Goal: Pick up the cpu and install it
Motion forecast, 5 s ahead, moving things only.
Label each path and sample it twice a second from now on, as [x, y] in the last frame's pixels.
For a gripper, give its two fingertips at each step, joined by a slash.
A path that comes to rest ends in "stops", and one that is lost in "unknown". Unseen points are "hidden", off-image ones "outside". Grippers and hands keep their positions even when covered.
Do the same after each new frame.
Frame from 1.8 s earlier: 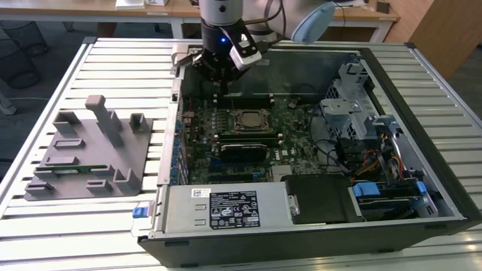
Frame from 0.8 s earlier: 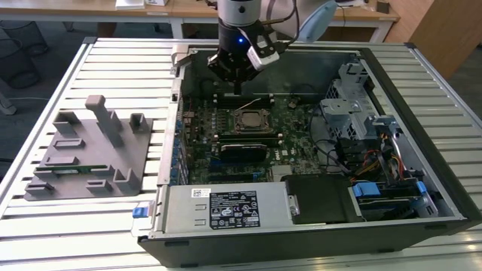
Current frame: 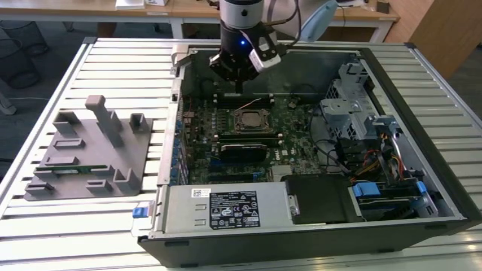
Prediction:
gripper: [238, 95]/[238, 95] [238, 97]/[238, 97] [238, 99]/[238, 99] [240, 100]/[239, 100] [243, 100]/[243, 100] [246, 102]/[246, 102] [248, 103]/[247, 103] [249, 105]/[248, 105] [249, 106]/[249, 106] stops

